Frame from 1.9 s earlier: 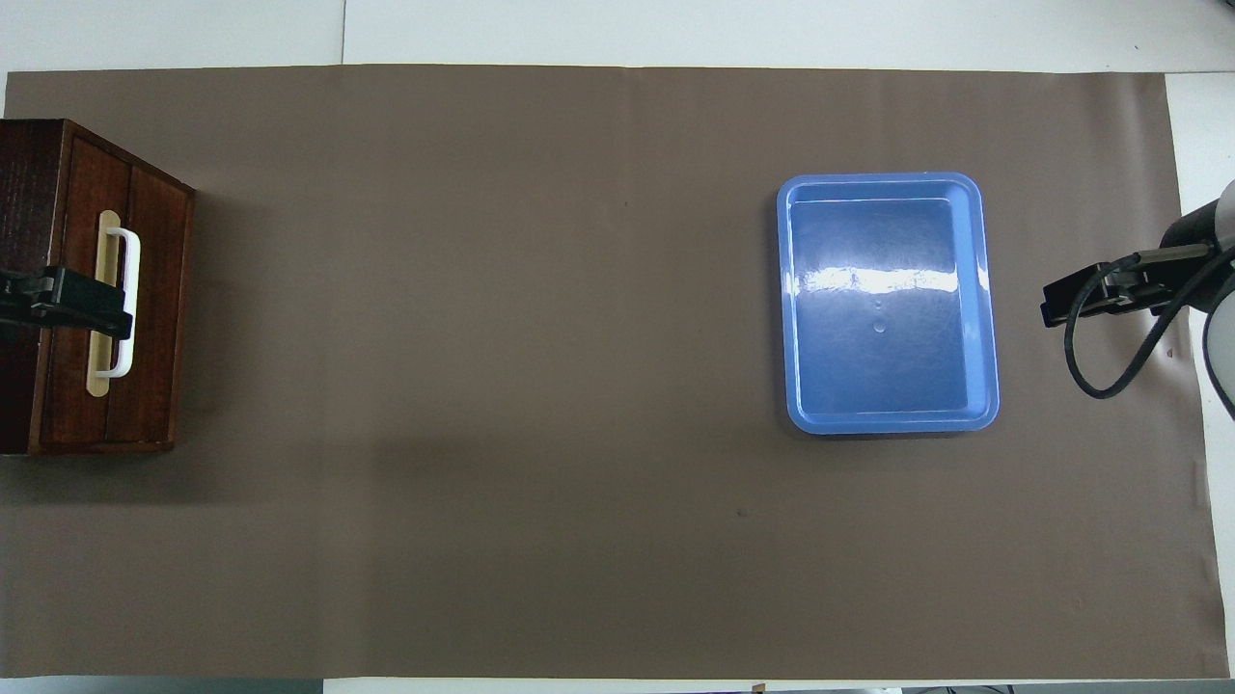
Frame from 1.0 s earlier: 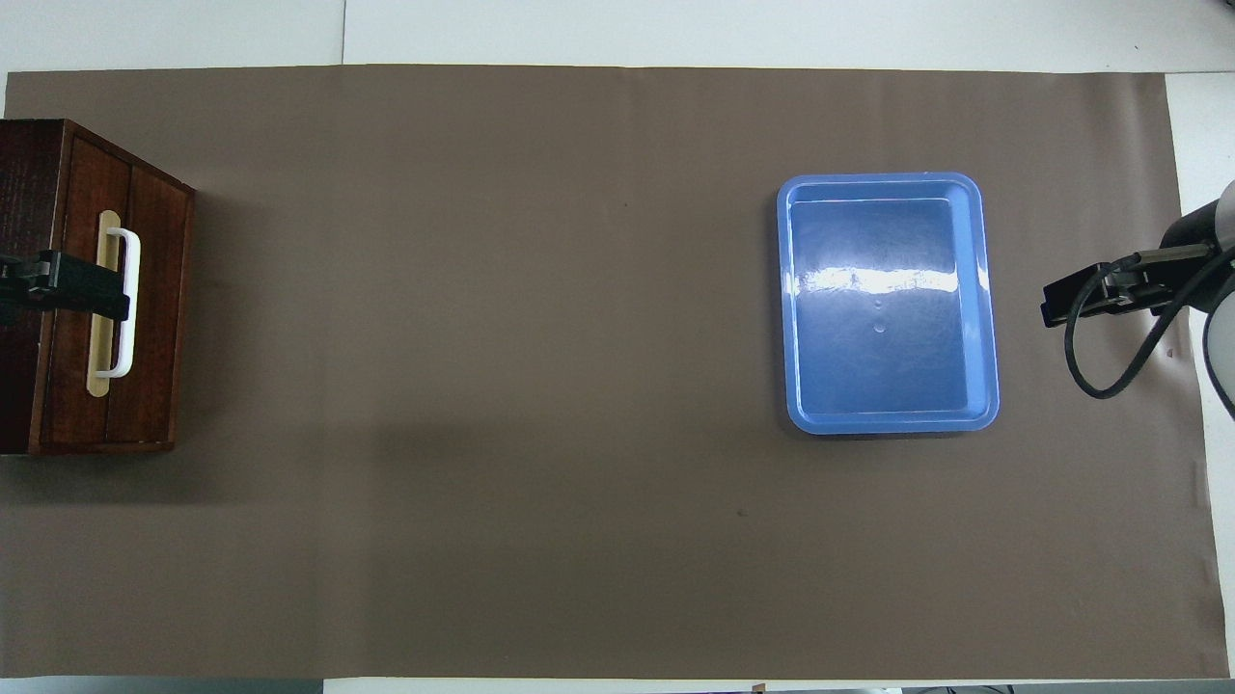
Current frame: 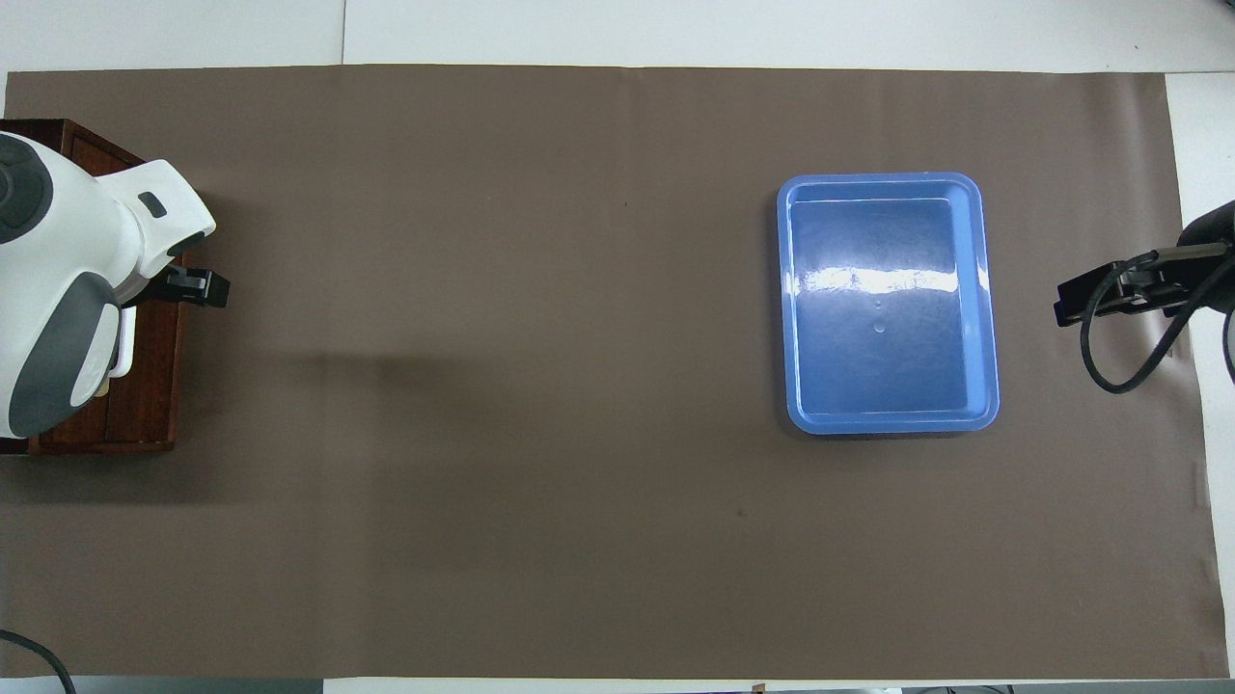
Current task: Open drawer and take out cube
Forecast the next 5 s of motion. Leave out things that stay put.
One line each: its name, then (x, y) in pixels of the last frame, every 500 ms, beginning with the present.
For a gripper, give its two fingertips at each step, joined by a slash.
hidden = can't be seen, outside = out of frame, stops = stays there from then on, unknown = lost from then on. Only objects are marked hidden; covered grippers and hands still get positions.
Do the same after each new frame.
wooden drawer with white handle: (31, 293) (31, 293) (36, 293) (65, 293) (112, 293) (143, 293) stops
robot's left gripper: (190, 286)/(96, 272) (201, 294)/(112, 280) (210, 295)/(122, 282) (247, 287)/(161, 275) (299, 293)/(217, 275) (330, 300)/(249, 279) (360, 306)/(280, 285) (329, 260)/(236, 255) (160, 204)/(79, 259) (103, 213)/(69, 299) (111, 262)/(104, 343)
robot's right gripper: (1164, 306)/(1064, 314) (1161, 309)/(1061, 317) (1161, 309)/(1061, 318) (1161, 309)/(1061, 318) (1161, 309)/(1061, 318) (1161, 309)/(1061, 318) (1161, 309)/(1061, 318) (1185, 312)/(1085, 317) (1212, 291)/(1110, 275) (1146, 306)/(1058, 251) (1066, 323)/(1012, 238)

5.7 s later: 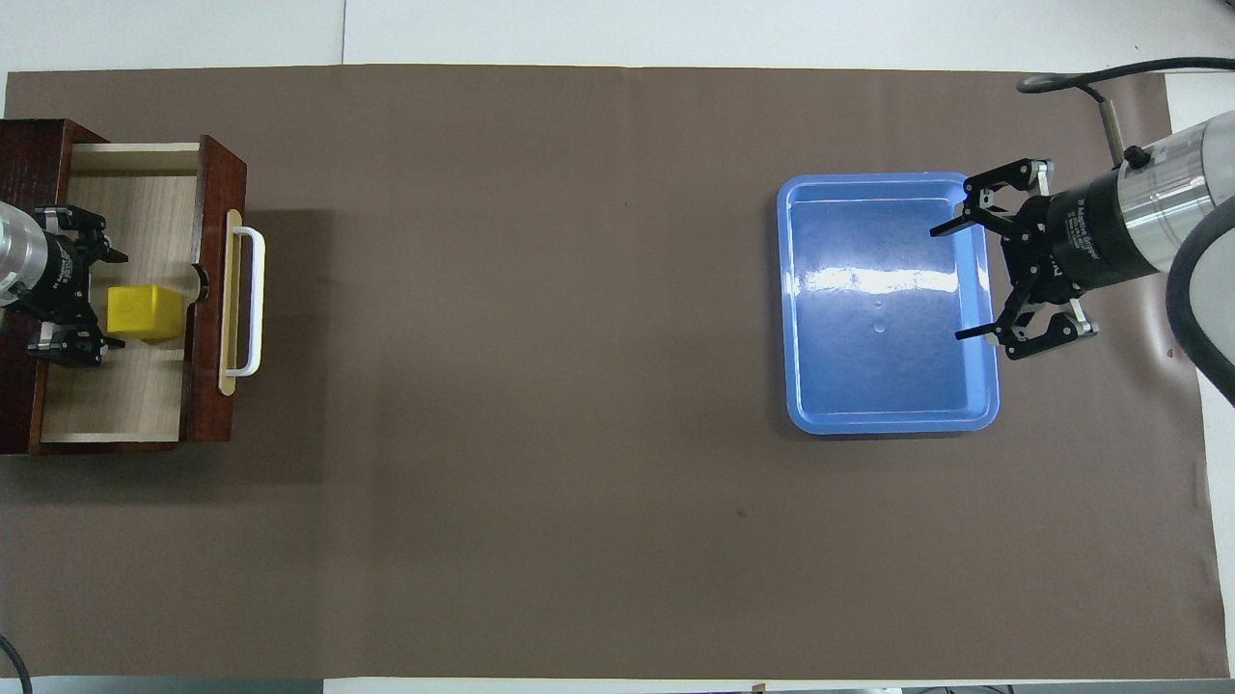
yellow cube: (145, 312) (145, 312) (143, 308) (120, 270) (187, 249) (383, 265) (542, 282) (596, 295) (615, 289) (631, 295) (637, 291)
robot's left gripper: (112, 259)/(111, 339) (127, 268)/(124, 346) (132, 289)/(131, 335) (100, 245)/(101, 295) (163, 204)/(166, 260) (425, 227)/(427, 280) (514, 255)/(516, 305) (586, 270)/(593, 317) (594, 258)/(604, 305) (614, 267)/(625, 313) (619, 263)/(631, 309)
robot's right gripper: (964, 329)/(940, 236) (860, 293)/(841, 206) (776, 311)/(755, 226) (786, 310)/(767, 226) (773, 313)/(753, 230) (750, 310)/(730, 229) (722, 314)/(703, 235) (688, 326)/(669, 248) (684, 326)/(667, 248) (680, 329)/(661, 252) (690, 314)/(675, 236)

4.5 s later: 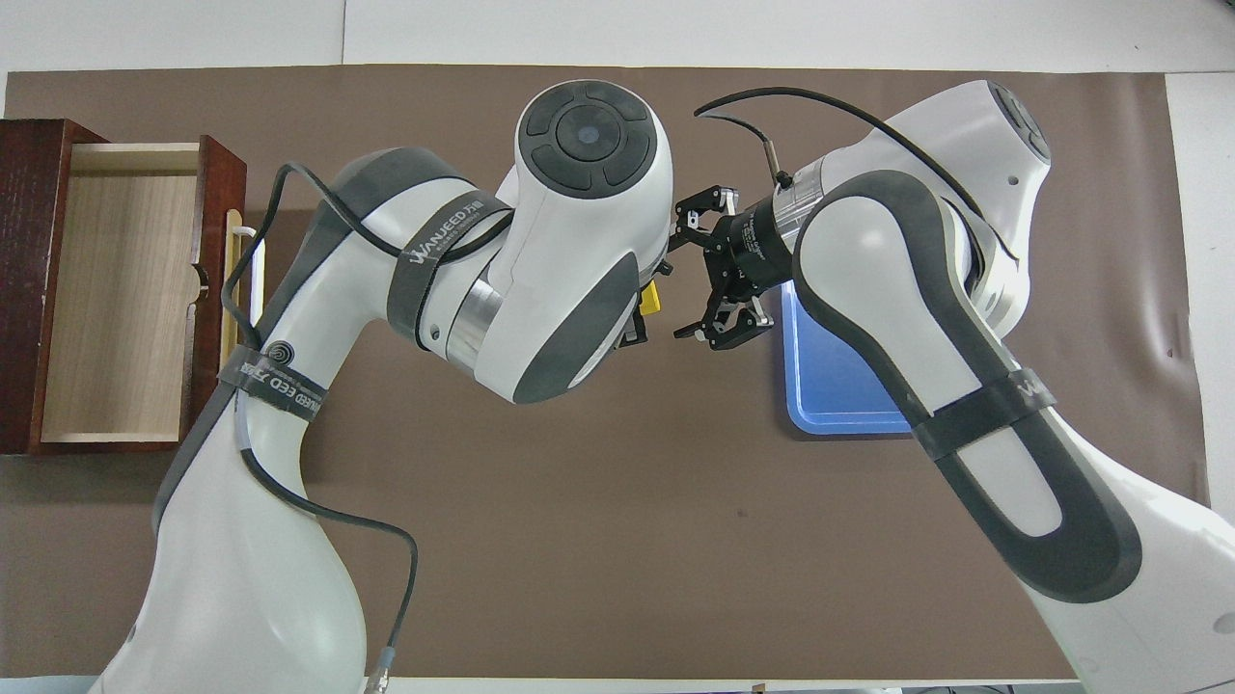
robot's left gripper: (614, 267)/(625, 313) (619, 263)/(631, 309) (622, 264)/(634, 311) (623, 263)/(635, 310) (624, 262)/(635, 309) (625, 264)/(636, 311) (628, 269)/(639, 316) (628, 269)/(639, 316) (628, 269)/(639, 316) (613, 242)/(633, 323) (609, 239)/(630, 320)
robot's right gripper: (680, 329)/(661, 252) (690, 314)/(675, 236) (685, 325)/(669, 247) (677, 333)/(659, 256) (670, 338)/(649, 261) (668, 333)/(649, 263) (662, 315)/(651, 269) stops

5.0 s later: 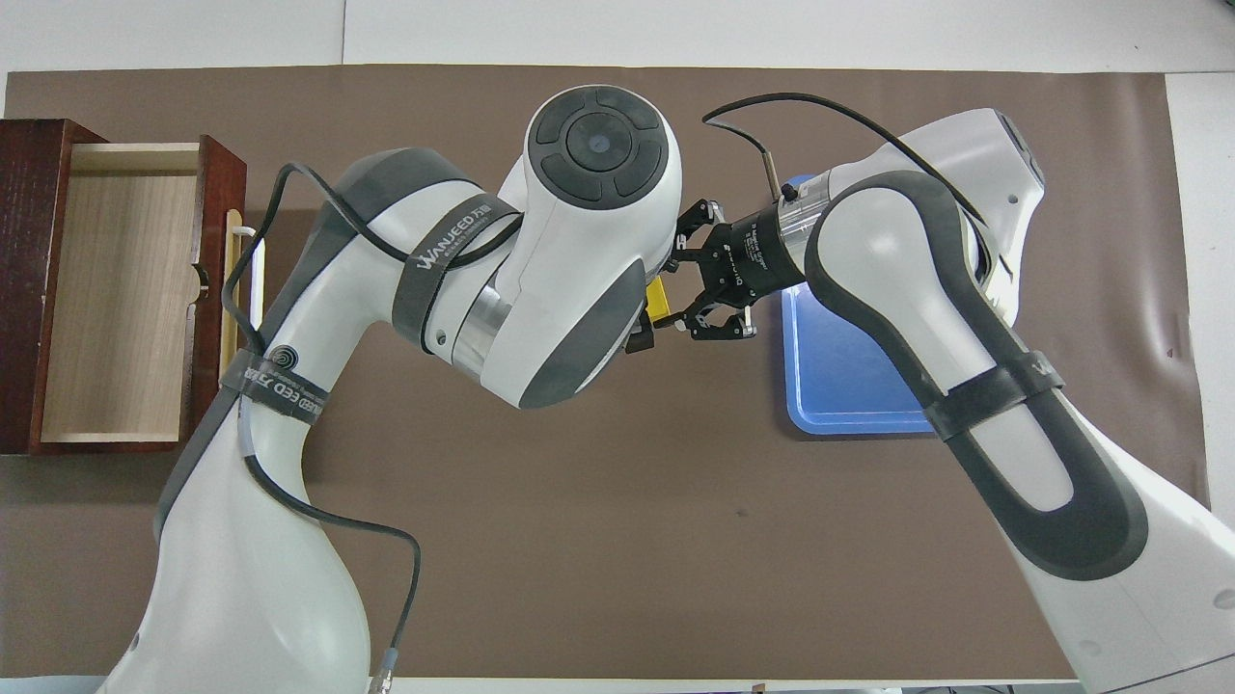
yellow cube: (641, 297) (640, 299) (693, 286) (788, 277) (884, 281) (882, 322) (882, 339) (894, 346) stops
robot's left gripper: (609, 239)/(631, 320) (571, 212)/(598, 295) (528, 212)/(550, 295) (434, 185)/(438, 267) (402, 193)/(369, 269) (381, 219)/(318, 280) (288, 227)/(200, 275) (219, 310)/(112, 336) (192, 354)/(84, 368) (191, 357)/(85, 359) (175, 353)/(70, 358)
robot's right gripper: (659, 320)/(647, 275) (659, 322)/(647, 277) (704, 307)/(691, 262) (830, 294)/(820, 251) (895, 311)/(889, 270) (889, 343)/(883, 305) (890, 358)/(882, 320) (902, 367)/(895, 329) (907, 377)/(897, 324) (950, 364)/(929, 295) (1001, 345)/(963, 271)

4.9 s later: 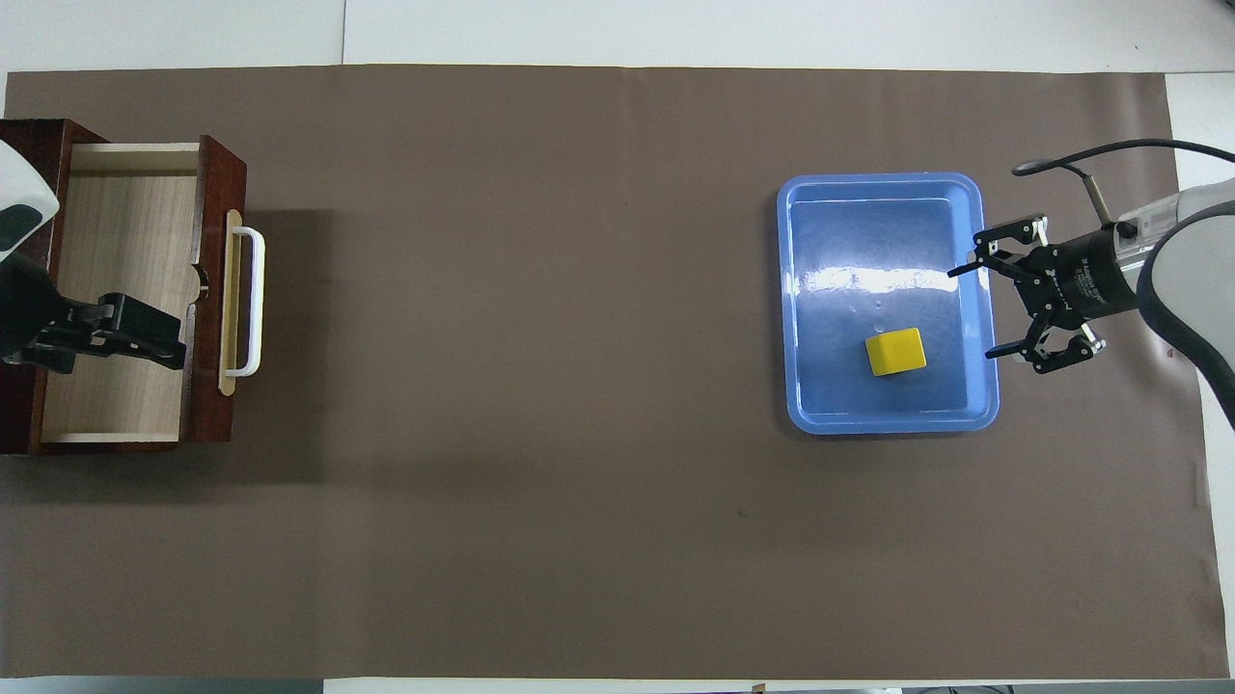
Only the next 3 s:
robot's right gripper: (989, 348)/(954, 275) (1055, 332)/(987, 270) (1110, 329)/(1018, 306) (1129, 320)/(1032, 316) (1123, 320)/(1026, 327) stops

